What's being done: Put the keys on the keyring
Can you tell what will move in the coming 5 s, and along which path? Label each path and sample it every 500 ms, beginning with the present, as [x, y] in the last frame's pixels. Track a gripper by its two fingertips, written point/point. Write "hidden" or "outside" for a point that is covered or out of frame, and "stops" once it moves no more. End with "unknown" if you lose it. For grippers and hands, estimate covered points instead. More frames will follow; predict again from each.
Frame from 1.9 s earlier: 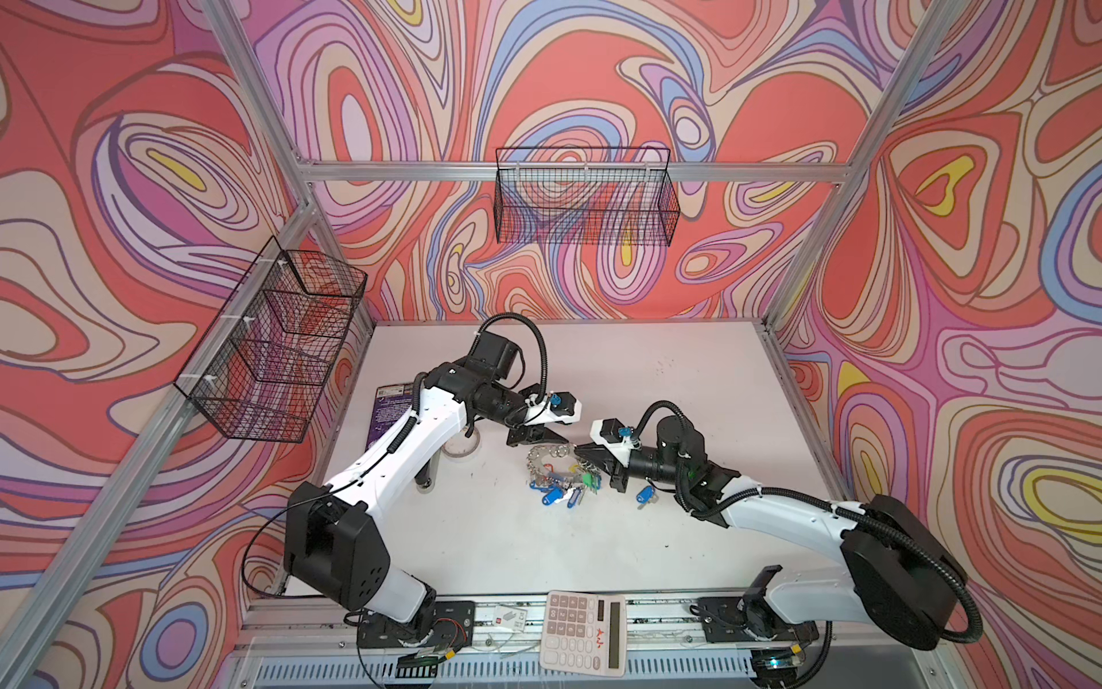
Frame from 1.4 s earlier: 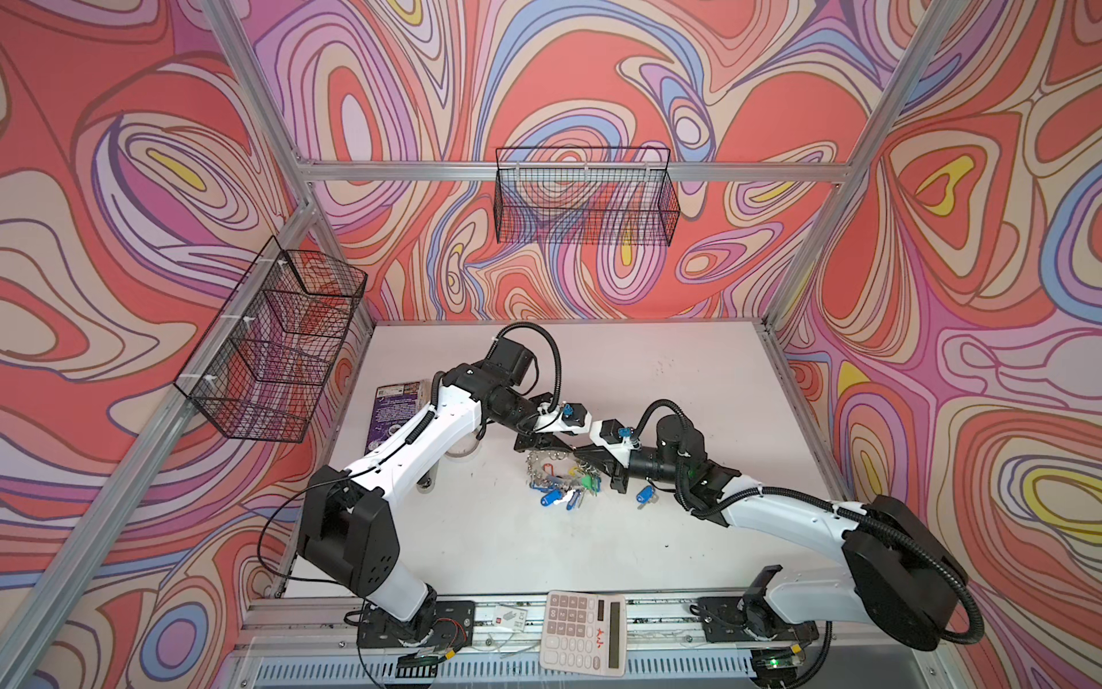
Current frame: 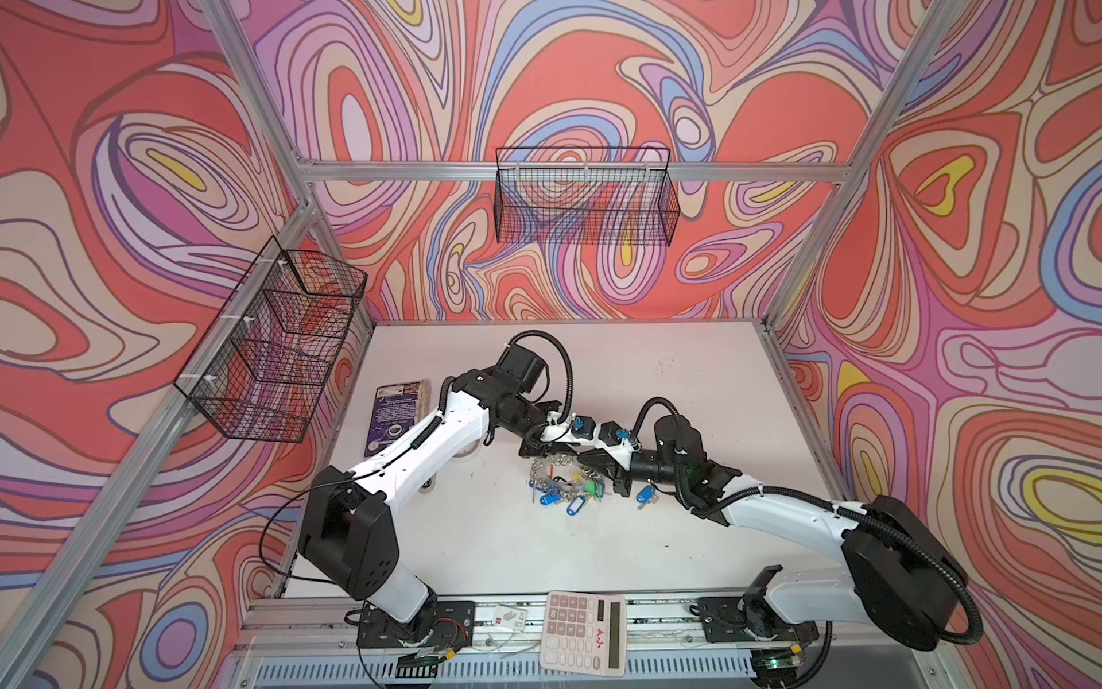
large metal keyring with tagged keys: [558, 474] [558, 472] [569, 484] [575, 493] [577, 493] [577, 493] [570, 496] [563, 500] [567, 497] stops
robot's left gripper: [577, 447]/[575, 455] [561, 440]/[560, 451] [566, 467]/[565, 481] [567, 454]/[567, 472] [571, 454]/[571, 462] [572, 462]/[572, 463] [567, 465]/[567, 465] [560, 471]/[560, 471] [562, 475]/[562, 476] [571, 466]/[572, 466] [577, 456]/[577, 456]
robot's right gripper: [577, 458]/[577, 458] [576, 452]/[576, 452] [575, 453]/[575, 453] [577, 459]/[577, 459] [577, 459]/[577, 459] [576, 461]/[576, 461] [587, 461]/[592, 449] stops

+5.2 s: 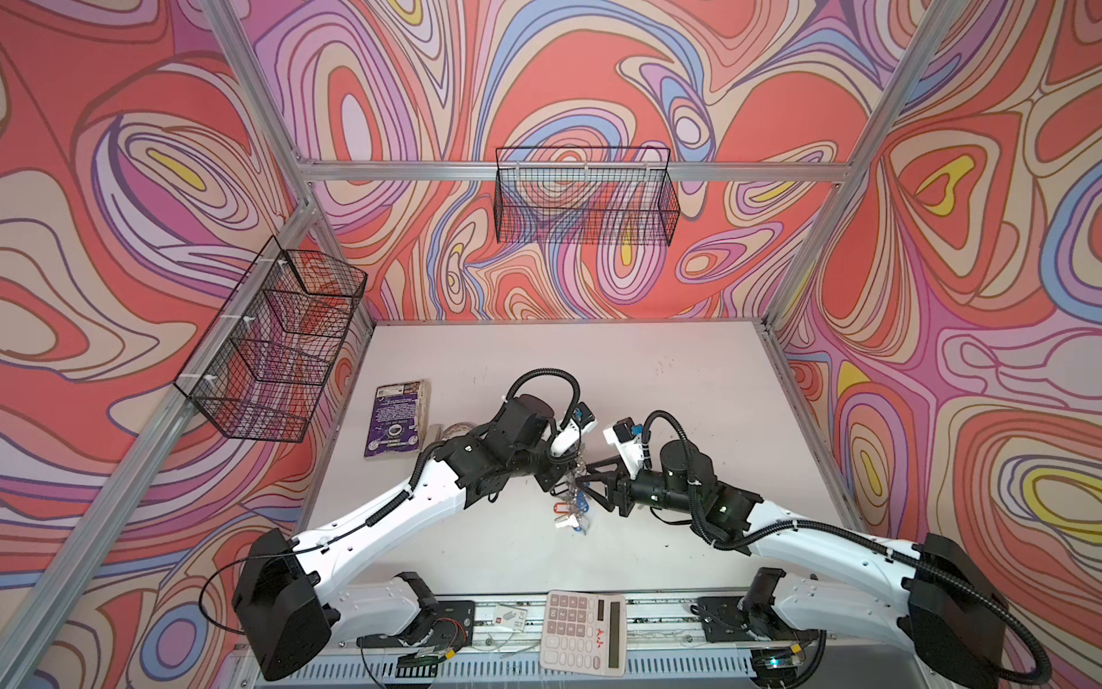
large metal keyring with tagged keys: [572, 493] [577, 486] [580, 483] [575, 484] [573, 485] [573, 486] [575, 484] [587, 476] [600, 472] [613, 471] [594, 458]
robot's left gripper: [576, 453]/[576, 453] [573, 446]/[573, 447] [582, 443]/[582, 444] [579, 441]/[579, 441] [574, 443]/[574, 444] [576, 447]/[577, 447] [580, 443]/[580, 443] [591, 438]/[591, 438] stops
robot's right gripper: [576, 481]/[586, 469] [574, 482]/[589, 469] [571, 486]/[590, 475] [582, 475]/[584, 474] [579, 477]/[581, 476] [579, 479]/[580, 478] [579, 479]/[580, 479] [586, 479]/[592, 475] [609, 450]/[621, 441] [611, 426]/[616, 419] [604, 423]/[605, 419]

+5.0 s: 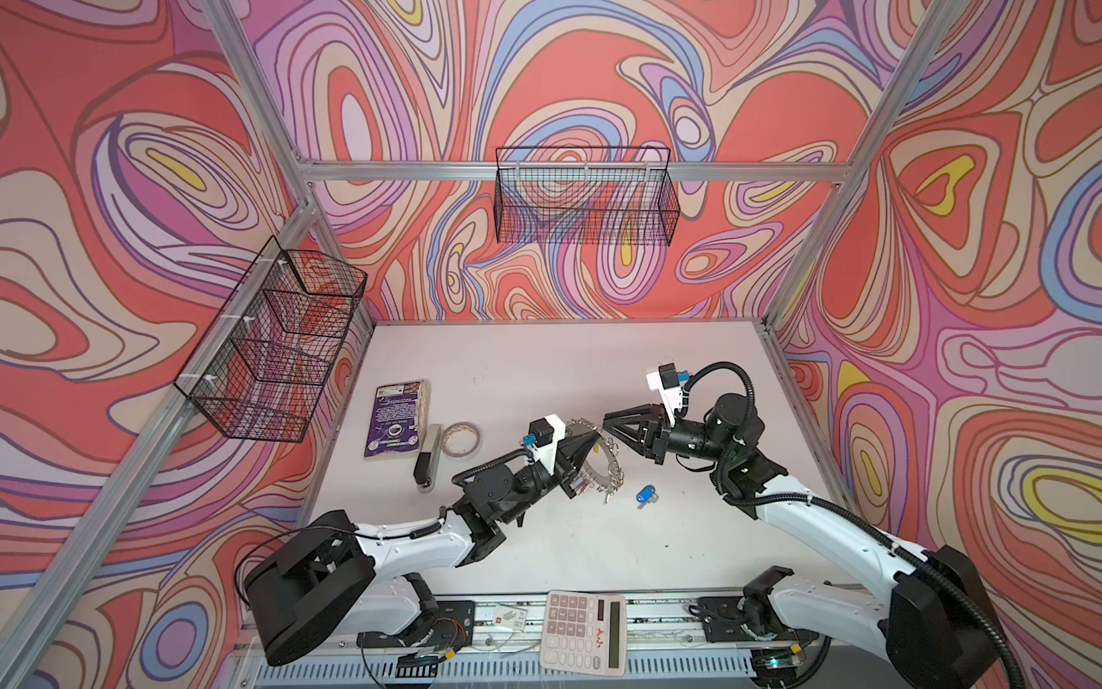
large metal keyring with tagged keys: [594, 458] [595, 459] [597, 461] [599, 462] [604, 465] [600, 457] [600, 464] [596, 471] [592, 470] [599, 476] [607, 482]

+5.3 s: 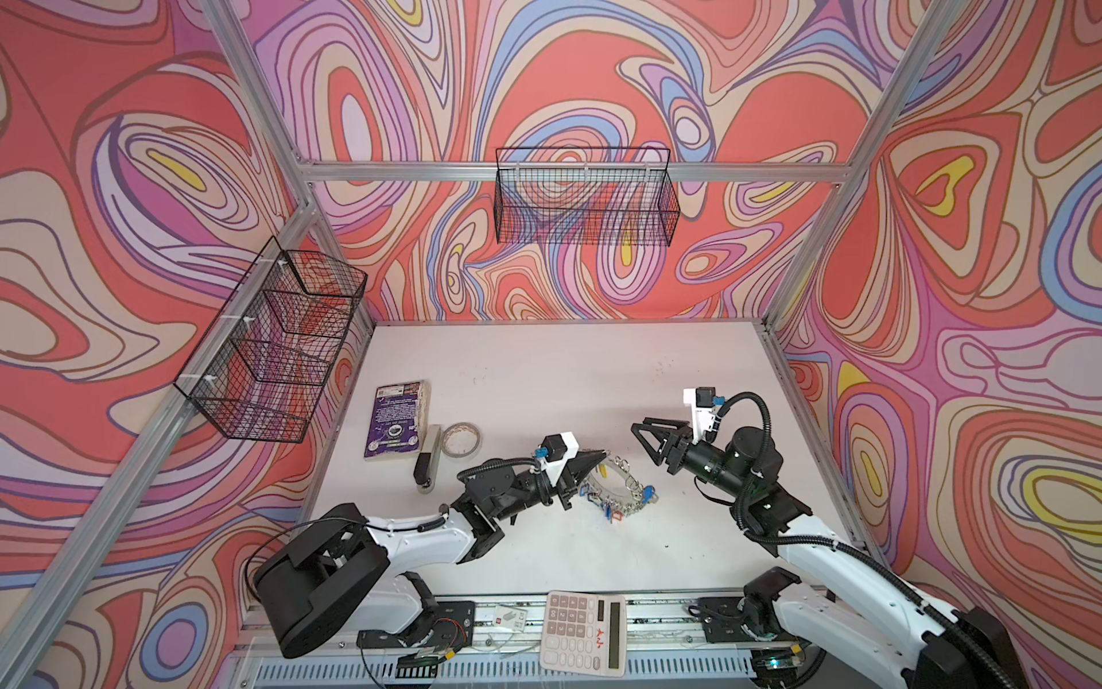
large metal keyring with tagged keys: [611, 486] [588, 490] [564, 495] [560, 498] [561, 500] [563, 499] [563, 495] [560, 497] [567, 502] stops
key with blue tag: [646, 496] [645, 497] [644, 498] [644, 496] [644, 496] [644, 494] [643, 489] [616, 470] [599, 468] [585, 472] [582, 474]
robot's left gripper: [605, 454]/[605, 454] [593, 451]/[593, 451] [562, 454]/[562, 454] [559, 462]/[559, 462] [560, 463]/[560, 463] [560, 463]/[560, 463] [557, 461]/[557, 461] [552, 461]/[552, 461] [562, 471]/[562, 471] [570, 474]/[570, 474] [571, 471]/[571, 471]
robot's right gripper: [633, 425]/[644, 421] [652, 444]/[665, 447] [650, 482]/[664, 487] [649, 482]/[653, 483] [651, 483]/[654, 484] [655, 483]/[656, 484] [653, 478]/[653, 478] [620, 457]/[620, 457] [594, 457]/[594, 457] [588, 458]/[588, 458] [582, 460]/[582, 460]

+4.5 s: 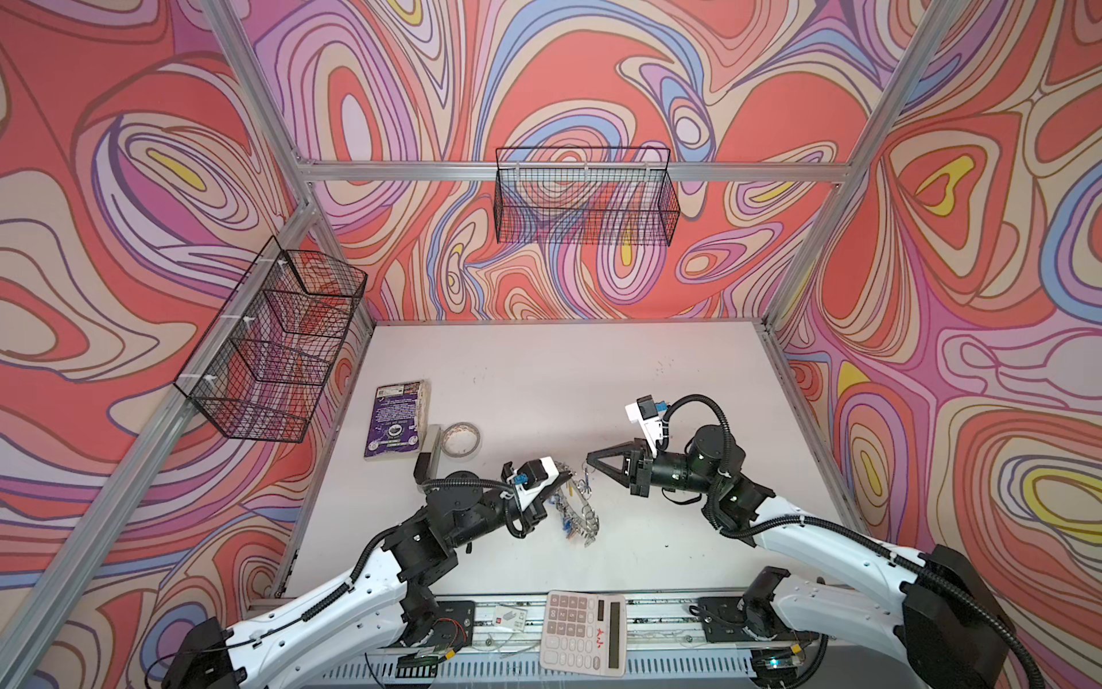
large metal keyring with tagged keys: [575, 506] [571, 503] [567, 499] [568, 496] [568, 497] [570, 502] [578, 510] [580, 507] [580, 495] [589, 483] [594, 474]
key with blue tag: [585, 472] [582, 474] [579, 475] [577, 477] [577, 480] [577, 483] [581, 488] [584, 485] [591, 470] [602, 457] [608, 450]
robot's left gripper: [570, 474]/[570, 474] [571, 471]/[571, 471] [568, 466]/[568, 466] [569, 469]/[569, 469] [570, 470]/[570, 470] [568, 472]/[568, 472] [574, 475]/[574, 475] [576, 471]/[576, 471] [583, 451]/[583, 451] [598, 434]/[598, 434] [600, 431]/[600, 431]
robot's right gripper: [588, 458]/[588, 458] [582, 460]/[582, 460] [581, 459]/[581, 459] [578, 462]/[578, 462] [577, 462]/[577, 462] [573, 464]/[573, 464] [571, 463]/[571, 463] [597, 433]/[601, 429] stops

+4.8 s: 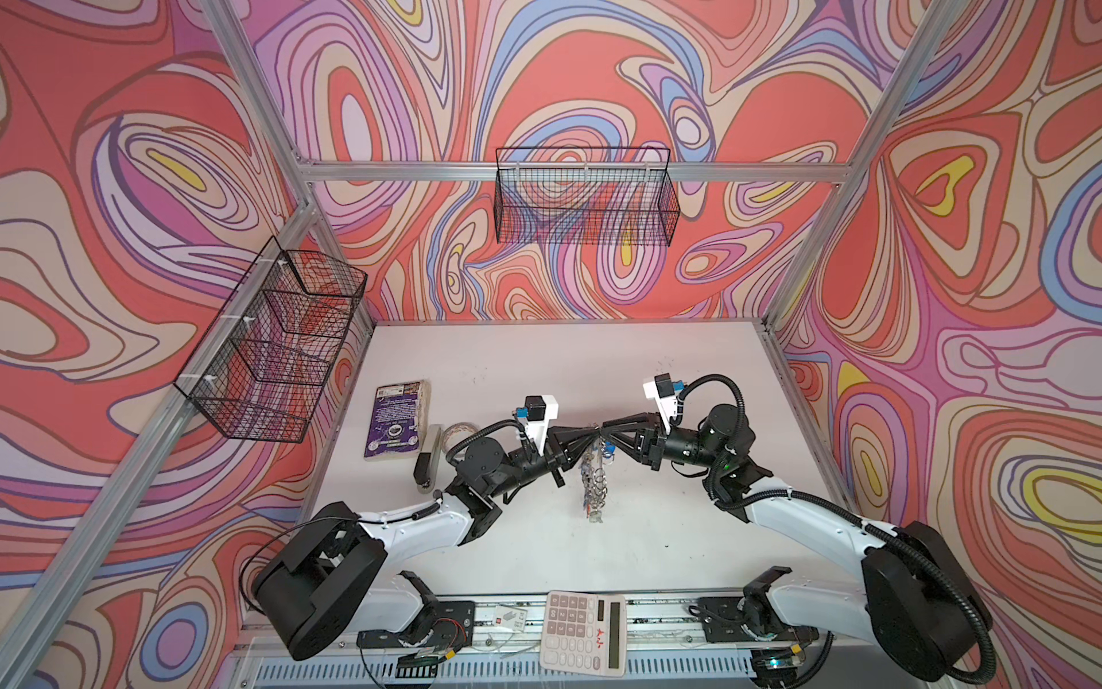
large metal keyring with tagged keys: [594, 475] [593, 473] [592, 476] [591, 479] [588, 484] [584, 494] [592, 513] stops
key with blue tag: [608, 450] [608, 450] [607, 453] [605, 459] [600, 467] [601, 477] [584, 478] stops
robot's left gripper: [599, 433]/[599, 433] [600, 427]/[600, 427] [594, 440]/[595, 441] [584, 450]/[589, 460] [568, 449]/[571, 467] [578, 435]/[578, 453] [585, 447]/[584, 462] [574, 460]/[574, 476] [573, 471]/[576, 495] [574, 472]/[579, 497] [573, 478]/[578, 504]
robot's right gripper: [601, 432]/[602, 427] [603, 427]/[603, 427] [599, 438]/[599, 438] [598, 440]/[598, 440] [595, 447]/[595, 447] [591, 452]/[591, 452] [591, 450]/[591, 450] [598, 448]/[601, 444] [626, 500]/[641, 500] [632, 525]/[642, 526] [635, 526]/[635, 526]

